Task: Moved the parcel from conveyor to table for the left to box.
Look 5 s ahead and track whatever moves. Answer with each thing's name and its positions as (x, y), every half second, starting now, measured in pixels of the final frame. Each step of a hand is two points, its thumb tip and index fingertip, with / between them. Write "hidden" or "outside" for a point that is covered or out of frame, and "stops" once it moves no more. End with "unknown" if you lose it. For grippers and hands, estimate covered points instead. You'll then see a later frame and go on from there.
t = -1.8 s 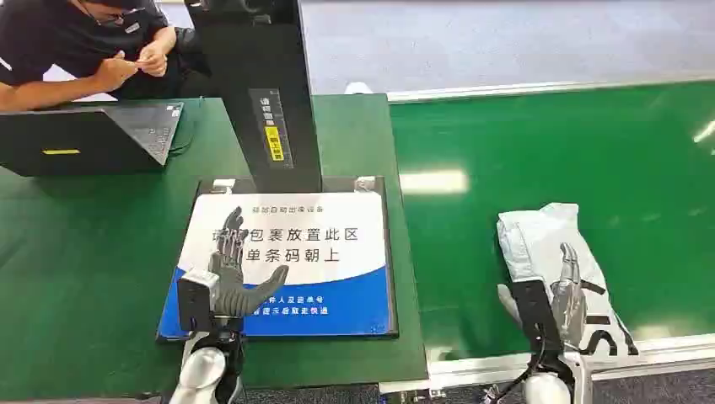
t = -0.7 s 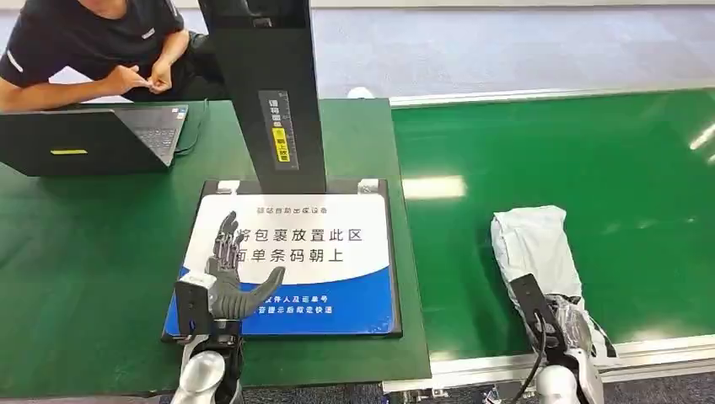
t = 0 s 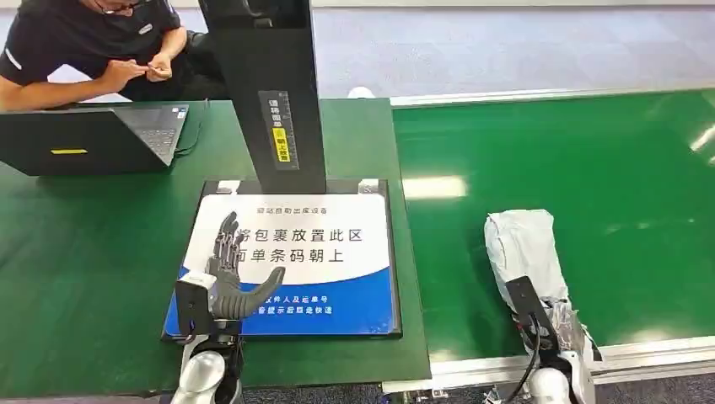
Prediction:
white parcel with black logo: (535, 283) (616, 218) (631, 206) (488, 187) (336, 249) (349, 243) (351, 240) (336, 251) (312, 270) (307, 268) (305, 267)
left robot hand: (281, 269)/(235, 212) (285, 263)/(237, 206) (287, 262)/(239, 204) (276, 253)/(225, 202) (270, 251)/(217, 200) (270, 247)/(217, 196) (278, 246)/(227, 194) (283, 246)/(233, 194) (284, 246)/(234, 195) (284, 249)/(233, 199) (279, 254)/(228, 204)
right robot hand: (521, 324)/(553, 302) (585, 286)/(604, 263) (597, 281)/(619, 259) (492, 262)/(497, 233) (377, 299)/(366, 266) (380, 292)/(370, 261) (385, 276)/(373, 253) (375, 277)/(359, 262) (354, 292)/(332, 280) (356, 284)/(334, 241) (371, 271)/(368, 217)
human hand on the left: (135, 60)/(150, 68) (130, 59)/(146, 69) (127, 58)/(142, 77) (131, 61)/(143, 77) (133, 60)/(145, 71) (131, 60)/(146, 62) (133, 64)/(149, 75) (136, 68)/(152, 83) (137, 66)/(150, 75) (134, 62)/(147, 66) (134, 62)/(148, 67)

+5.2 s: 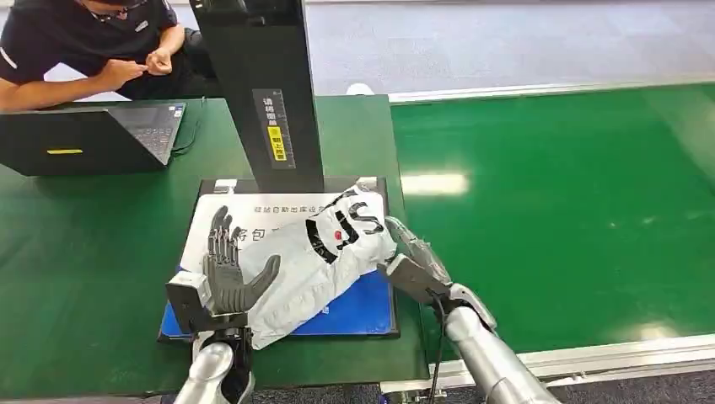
white parcel with black logo: (305, 266) (300, 271) (296, 277) (295, 278) (295, 278) (295, 278) (295, 278) (295, 278) (293, 276) (288, 270) (283, 264)
white parcel with red print: hidden hidden hidden hidden hidden (712, 188) (710, 196) (709, 206) (709, 218) (708, 227) (707, 237)
left robot hand: (276, 257)/(226, 206) (271, 258)/(219, 208) (266, 260)/(212, 209) (264, 259)/(210, 209) (264, 258)/(209, 208) (264, 258)/(209, 208) (264, 258)/(209, 208) (270, 260)/(214, 205) (283, 270)/(234, 208) (289, 283)/(267, 224) (295, 296)/(301, 240)
right robot hand: (380, 266)/(388, 219) (412, 290)/(430, 221) (445, 314)/(473, 224) (448, 323)/(479, 227) stops
human hand on the left: (134, 62)/(149, 67) (133, 61)/(148, 66) (131, 59)/(147, 65) (130, 58)/(145, 61) (130, 57)/(141, 58) (130, 57)/(141, 58) (129, 56)/(142, 59) (131, 55)/(140, 63) (133, 54)/(138, 67) (124, 51)/(138, 61) (115, 49)/(139, 56)

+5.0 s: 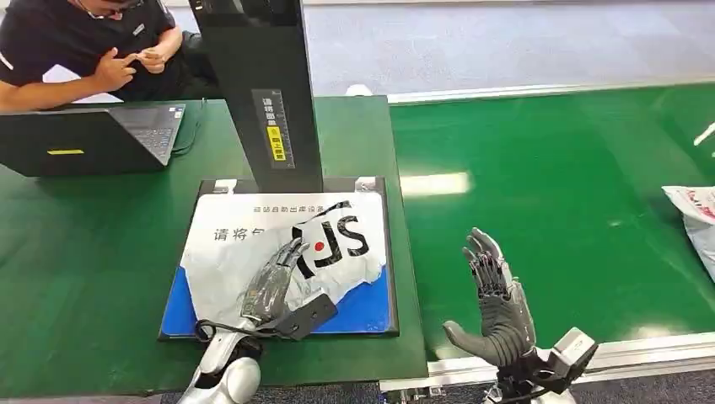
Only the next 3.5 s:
white parcel with black logo: (283, 264) (257, 258) (200, 245) (142, 232) (9, 192) (16, 270) (15, 278) (15, 280)
white parcel with red print: (707, 237) (704, 245) (701, 250) (698, 254) (692, 258) (685, 260) (677, 261) (669, 261)
left robot hand: (295, 296)/(301, 240) (277, 281)/(281, 240) (234, 259)/(230, 225) (192, 237)/(179, 210) (29, 221)/(11, 198) (25, 240)/(3, 212) (27, 233)/(2, 205) (137, 222)/(79, 181)
right robot hand: (447, 325)/(475, 229) (447, 324)/(475, 228) (449, 323)/(477, 227) (451, 321)/(479, 227) (460, 317)/(490, 222) (458, 317)/(488, 222) stops
human hand on the left: (115, 49)/(139, 56) (115, 50)/(138, 57) (114, 49)/(135, 56) (113, 48)/(133, 56) (111, 48)/(131, 55) (130, 62)/(132, 76) (134, 66)/(132, 77) (134, 68)/(131, 79)
human hand on the right: (142, 54)/(136, 57) (140, 55)/(135, 58) (139, 55)/(135, 59) (137, 55)/(134, 59) (134, 51)/(130, 56) (139, 60)/(140, 67) (126, 90)/(140, 103) (122, 97)/(137, 112)

